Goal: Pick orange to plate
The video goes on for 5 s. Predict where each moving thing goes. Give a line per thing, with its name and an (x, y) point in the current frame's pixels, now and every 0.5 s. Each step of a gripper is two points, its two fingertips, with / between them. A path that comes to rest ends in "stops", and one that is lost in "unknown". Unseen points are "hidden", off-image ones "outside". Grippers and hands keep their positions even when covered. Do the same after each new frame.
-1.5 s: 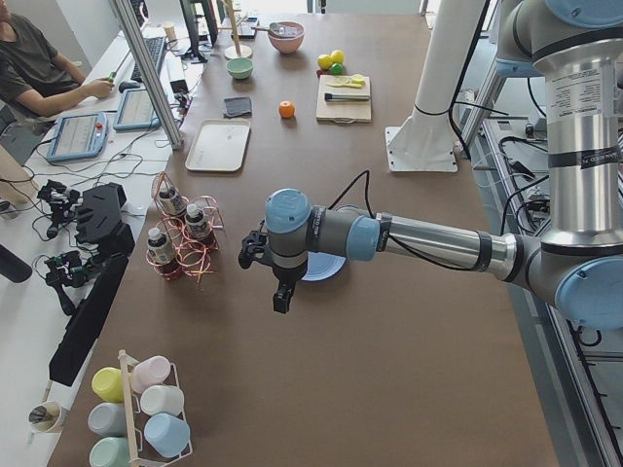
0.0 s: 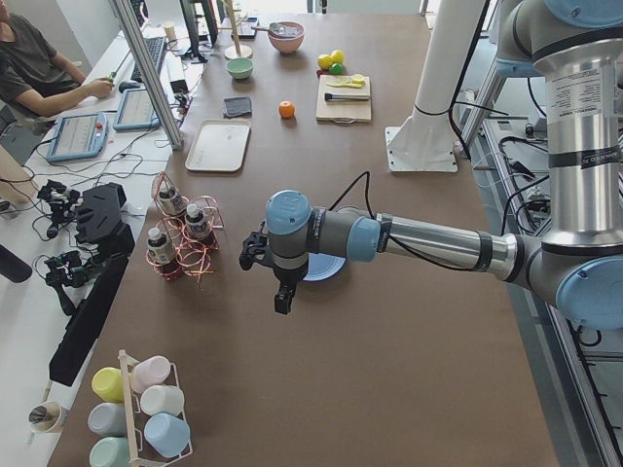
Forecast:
blue plate: (311, 254) (311, 254) (311, 254) (311, 254) (311, 254) (310, 250) (307, 245) (305, 241) (301, 204) (297, 162) (306, 153)
robot's left gripper: (287, 310)/(298, 279) (287, 309)/(298, 278) (285, 307)/(297, 276) (285, 306)/(294, 276) (292, 290)/(298, 263) (299, 290)/(305, 265) (298, 288)/(301, 269) (299, 270)/(299, 269) (293, 228)/(293, 227) (300, 176)/(300, 175) (318, 159)/(318, 159)
robot's right gripper: (324, 15)/(321, 7) (324, 15)/(322, 7) (326, 15)/(324, 8) (326, 16)/(324, 8) (326, 16)/(324, 9) (328, 17)/(326, 11) (329, 18)/(327, 11) (329, 18)/(327, 11) (321, 18)/(318, 13) (305, 36)/(303, 30) (295, 61)/(295, 54)

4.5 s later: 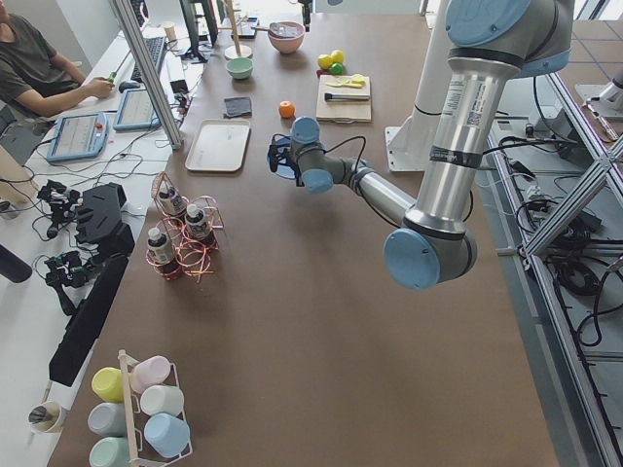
blue plate: (297, 160) (306, 153) (315, 146) (319, 143) stops
orange: (286, 109) (286, 109) (286, 109) (286, 109) (286, 109) (286, 109) hidden hidden (322, 136) stops
robot's left gripper: (301, 174)/(301, 173) (319, 159)/(318, 159) (320, 162)/(320, 161) (321, 166)/(320, 157) (321, 169)/(320, 152) (319, 169)/(317, 152) (310, 167)/(308, 150) (294, 182)/(295, 161) (290, 189)/(291, 168) stops
robot's right gripper: (304, 37)/(303, 31) (295, 62)/(295, 55) (296, 85)/(296, 76) (291, 98)/(292, 89) (286, 108)/(288, 98) (283, 114)/(285, 103) (283, 112)/(284, 103) (308, 123)/(311, 115) (321, 141)/(323, 132) (317, 144)/(319, 135) (317, 145)/(319, 135)

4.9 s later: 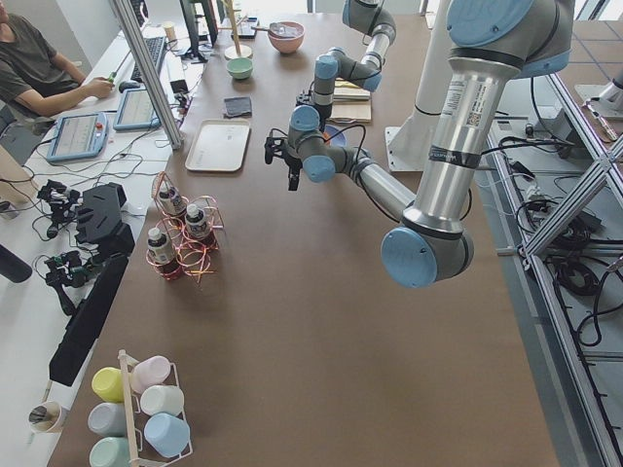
robot's left gripper: (291, 190)/(292, 168) (290, 187)/(292, 166) (284, 212)/(288, 190) (276, 285)/(281, 257) (280, 324)/(284, 293) (279, 316)/(284, 285) (276, 319)/(281, 288) (263, 312)/(269, 282) (262, 305)/(269, 275) (268, 302)/(275, 272) (267, 302)/(275, 272)
robot's right gripper: (317, 145)/(319, 135) (314, 138)/(317, 126) (289, 90)/(293, 81) (285, 42)/(284, 33) (302, 21)/(300, 13) (306, 17)/(305, 9) stops

